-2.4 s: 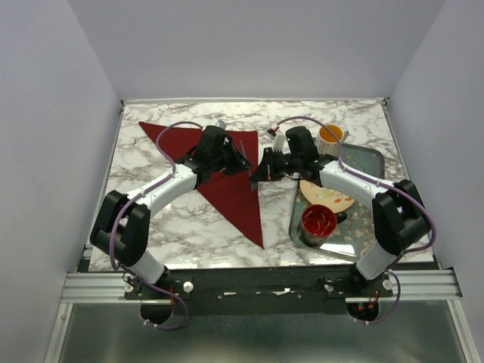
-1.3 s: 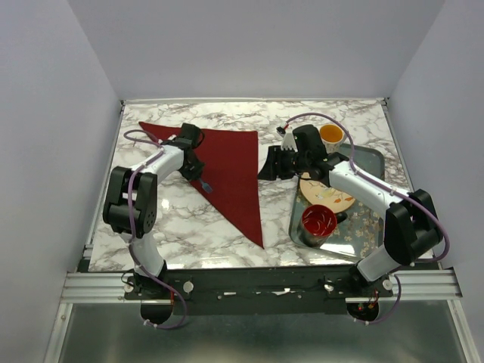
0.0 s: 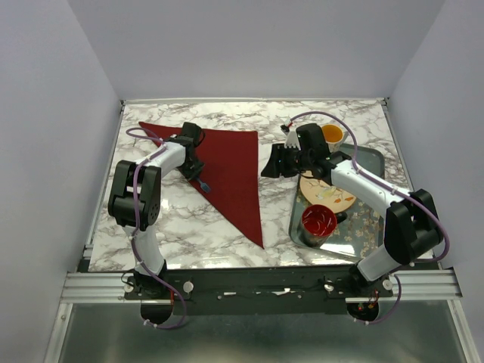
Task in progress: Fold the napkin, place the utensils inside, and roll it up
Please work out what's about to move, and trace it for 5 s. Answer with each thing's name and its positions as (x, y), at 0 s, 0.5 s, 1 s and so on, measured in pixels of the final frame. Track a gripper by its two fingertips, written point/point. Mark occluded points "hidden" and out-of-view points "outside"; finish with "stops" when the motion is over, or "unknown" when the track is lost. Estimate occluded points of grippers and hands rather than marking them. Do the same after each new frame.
robot's left gripper: (195, 177)/(195, 177) (194, 178)/(195, 178) (193, 179)/(196, 176) (190, 181)/(197, 175) (184, 180)/(193, 171) (155, 165)/(162, 153) (156, 164)/(163, 151) (156, 161)/(162, 148) (143, 152)/(151, 134) (135, 140)/(140, 134) (131, 135)/(135, 130)
robot's right gripper: (263, 173)/(272, 172) (263, 173)/(272, 172) (263, 174)/(272, 173) (262, 176)/(271, 174) (248, 197)/(255, 195) (241, 214)/(244, 213) (251, 218)/(253, 217) (259, 206)/(264, 205) (250, 194)/(257, 192) stops

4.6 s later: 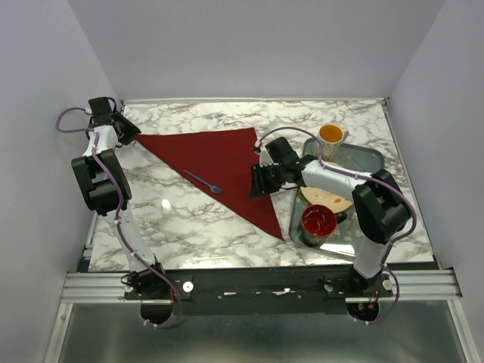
dark red napkin: (224, 168) (224, 168) (224, 168) (224, 168) (224, 168) (226, 169) (230, 171) (234, 173) stops
robot's left gripper: (134, 137)/(138, 132) (131, 136)/(135, 131) (134, 142)/(138, 137) (135, 143)/(139, 139) (137, 138)/(137, 138) (144, 127)/(144, 127) (182, 131)/(182, 131) (221, 155)/(221, 155) (227, 169)/(227, 169) (227, 180)/(227, 180) (224, 186)/(224, 186)
robot's right gripper: (250, 197)/(257, 195) (251, 197)/(258, 195) (252, 198)/(259, 196) (253, 197)/(259, 195) (253, 197)/(260, 195) (254, 195)/(261, 194) (257, 187)/(264, 187) (265, 186)/(272, 187) stops

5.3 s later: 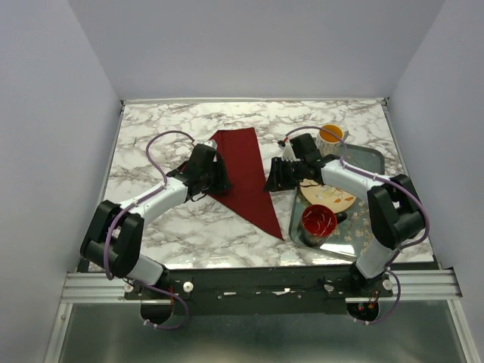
robot's left gripper: (218, 187)/(231, 185) (197, 171)/(209, 164) (186, 182)/(190, 175) (186, 176)/(188, 171) (180, 176)/(183, 169) (180, 175)/(183, 169) (181, 173)/(183, 168) (180, 171)/(182, 167) (177, 169)/(177, 168) stops
robot's right gripper: (265, 189)/(272, 189) (244, 190)/(255, 189) (233, 195)/(244, 194) (235, 198)/(244, 198) (233, 196)/(242, 196) (232, 196)/(242, 195) (231, 196)/(240, 196) (230, 195)/(240, 195) (229, 197)/(239, 196) (226, 199)/(235, 199) (223, 199)/(228, 199)

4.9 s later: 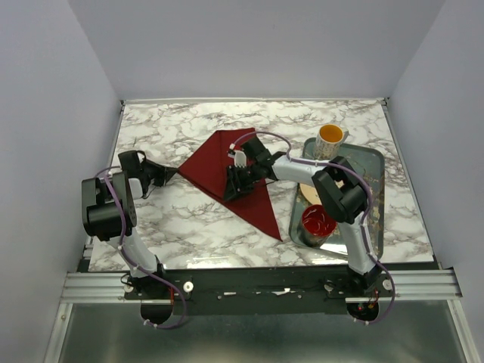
robot's left gripper: (176, 168)/(176, 168) (176, 168)/(176, 168) (175, 168)/(175, 168) (173, 171)/(174, 167) (200, 166)/(201, 165) (213, 175)/(213, 174) (211, 185)/(211, 184) (207, 185)/(209, 183) (226, 182)/(238, 181) (269, 233)/(277, 242) (271, 230)/(279, 241)
robot's right gripper: (224, 200)/(229, 200) (220, 194)/(221, 194) (222, 196)/(224, 196) (221, 200)/(226, 199) (221, 196)/(230, 194) (226, 191)/(231, 190) (220, 193)/(223, 192) (218, 197)/(222, 197) (264, 164)/(277, 164) (300, 160)/(315, 162) (300, 164)/(315, 165)

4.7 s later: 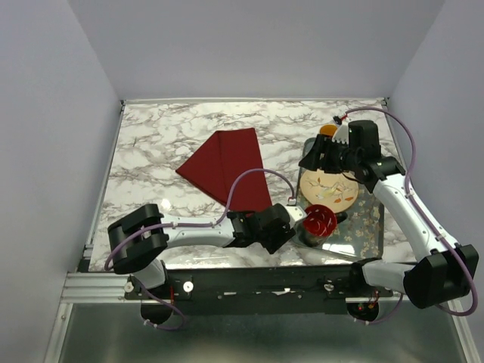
dark red napkin: (234, 175) (234, 175) (234, 174) (231, 171) (227, 166) (225, 164) stops
robot's left gripper: (272, 232)/(280, 244) (273, 229)/(281, 240) (274, 231)/(280, 240) (269, 217)/(269, 217) (231, 171)/(231, 171) (201, 162)/(201, 162) (189, 162)/(189, 162) (186, 166)/(186, 166) (182, 172)/(183, 170) (170, 159)/(180, 150) (186, 166)/(186, 166)
robot's right gripper: (301, 163)/(315, 165) (300, 163)/(314, 165) (299, 164)/(312, 166) (297, 166)/(310, 167) (291, 158)/(304, 160) (286, 158)/(299, 161) (272, 159)/(284, 161) (252, 161)/(264, 162) (233, 173)/(245, 172) (216, 181)/(228, 179) (210, 192)/(212, 191)

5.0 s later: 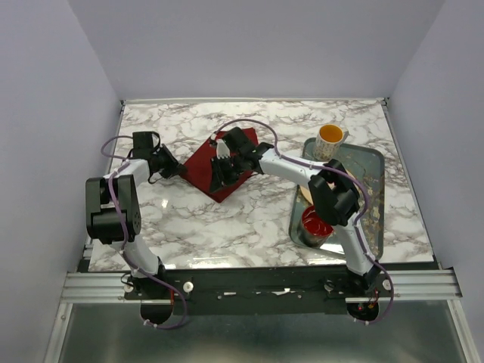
robot's left gripper: (186, 168)/(186, 168) (183, 166)/(183, 166) (221, 160)/(221, 160) (228, 165)/(228, 165) (220, 158)/(220, 158) (213, 158)/(213, 158) (189, 162)/(189, 162) (187, 168)/(187, 168) (177, 151)/(177, 150) (136, 154)/(139, 149) (140, 154)/(143, 150)
robot's right gripper: (210, 192)/(212, 192) (216, 196)/(218, 196) (249, 156)/(254, 156) (249, 147)/(249, 147) (254, 161)/(254, 161) (253, 153)/(254, 153) (244, 169)/(248, 169) (248, 173)/(250, 174) (233, 171)/(248, 167) (202, 191)/(215, 173) (202, 196)/(211, 180)

